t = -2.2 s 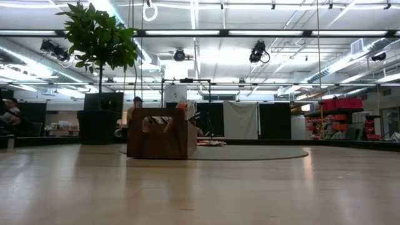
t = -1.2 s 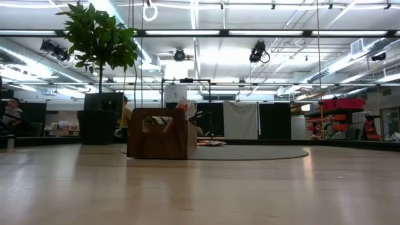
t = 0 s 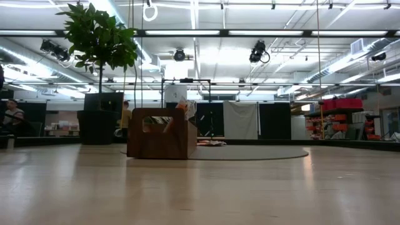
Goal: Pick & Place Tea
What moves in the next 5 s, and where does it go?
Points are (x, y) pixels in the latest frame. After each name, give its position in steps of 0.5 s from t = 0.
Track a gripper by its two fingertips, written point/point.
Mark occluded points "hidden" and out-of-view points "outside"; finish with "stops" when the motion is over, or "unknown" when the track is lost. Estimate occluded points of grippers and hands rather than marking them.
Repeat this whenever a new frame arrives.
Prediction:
orange and white tea packet: hidden hidden hidden hidden hidden (166, 91) (175, 96) (185, 106) (182, 104) (177, 102) (171, 109)
robot's left gripper: outside outside outside outside (190, 22)/(190, 22) (171, 74)/(171, 74) (179, 86)/(179, 86) (182, 101)/(183, 101) (182, 101)/(183, 101) (174, 98)/(174, 98) (169, 102)/(170, 101)

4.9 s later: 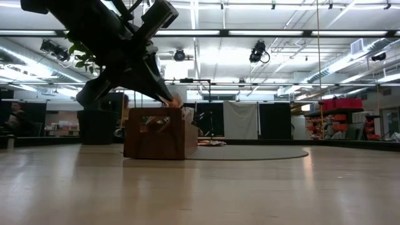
orange and white tea packet: (171, 109) (171, 109) (167, 112) (160, 116) (159, 121) stops
robot's left gripper: (170, 102)/(170, 101) (169, 103)/(172, 100) (169, 103)/(172, 100) (164, 108)/(179, 93) (183, 67)/(199, 43) (163, 47)/(176, 29) (152, 8)/outside (161, 19)/(168, 1) (162, 26)/(171, 9) stops
robot's right gripper: outside outside outside outside outside outside/(223, 6) (220, 62)/(225, 69) (211, 111)/(224, 117) (211, 127)/(224, 132) (215, 135)/(227, 140) (218, 141)/(226, 144)

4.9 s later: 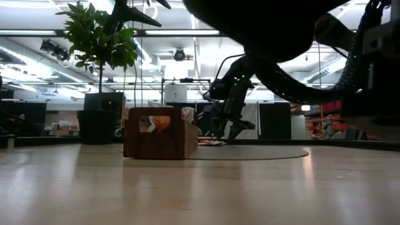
orange and white tea packet: (210, 142) (211, 142) (211, 119) (217, 61) (218, 17) (223, 6) (225, 8) (222, 7) (220, 11) (201, 10) (175, 3)
robot's left gripper: (162, 25)/(171, 8) (162, 25)/(171, 8) (162, 26)/(170, 9) (169, 22)/(176, 5) (183, 1)/outside (198, 12)/outside (217, 18)/outside (217, 19)/(222, 1) (220, 11)/(220, 9) (208, 9)/(208, 9) outside
robot's right gripper: (217, 140)/(227, 144) (220, 142)/(220, 142) (219, 120)/(219, 121) (225, 57)/(225, 57) (227, 16)/(227, 16) (225, 4)/(225, 4) (232, 13)/(232, 13) (227, 9)/(227, 9) (228, 10)/(228, 11) outside/(237, 7) outside

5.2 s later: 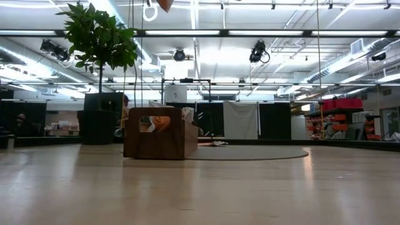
orange and white tea packet: (165, 0) (165, 0) (164, 0) (163, 0) (161, 0) (163, 3) (169, 9) (173, 14) (174, 15) (177, 15) (167, 19)
robot's left gripper: outside outside outside outside outside outside outside outside (173, 0)/outside (156, 3)/outside (121, 17)/(130, 2)
robot's right gripper: outside outside outside outside outside outside outside (178, 2)/(178, 2) (178, 2)/(178, 2) (185, 7)/(185, 7) outside

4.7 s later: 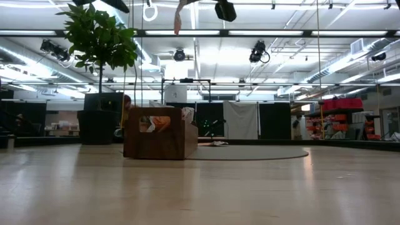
orange and white tea packet: (179, 15) (159, 22) (164, 67) (160, 88) (157, 105) (159, 109) (162, 111) (156, 106) (157, 110) (157, 106) (155, 111)
robot's left gripper: (132, 11)/outside (114, 20)/(122, 7) (111, 22)/(117, 10) (112, 21)/(117, 9) (112, 20)/(118, 8) (113, 20)/(119, 7) stops
robot's right gripper: (183, 2)/(183, 2) (166, 9)/(166, 9) (173, 52)/(173, 52) (163, 70)/(163, 70) (168, 88)/(168, 88) (172, 93)/(172, 93) (174, 97)/(174, 97) (170, 92)/(170, 92) (171, 101)/(171, 101) (173, 94)/(173, 94) (168, 105)/(168, 105)

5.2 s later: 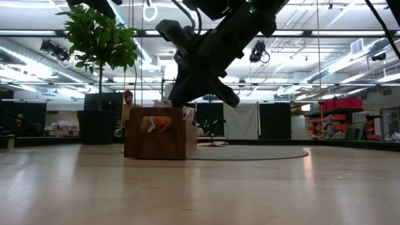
orange and white tea packet: (160, 122) (160, 122) (160, 122) (160, 122) (160, 122) (160, 122) (160, 122) (160, 122) (160, 122) (161, 122) (169, 123)
robot's left gripper: (116, 18)/(121, 5) (116, 18)/(122, 5) (116, 18)/(122, 5) (116, 18)/(121, 5) (122, 14)/(128, 1) (128, 10)/outside (131, 15)/(140, 3) (136, 23)/(147, 12) (140, 30)/(150, 19) stops
robot's right gripper: (168, 106)/(168, 106) (163, 99)/(167, 102) (169, 75)/(185, 91) (208, 82)/(225, 91) (212, 110)/(230, 118) (205, 123)/(222, 133) (214, 93)/(209, 92) (226, 124)/(221, 122) (224, 138)/(218, 134) (224, 145)/(219, 142) (222, 143)/(222, 143)

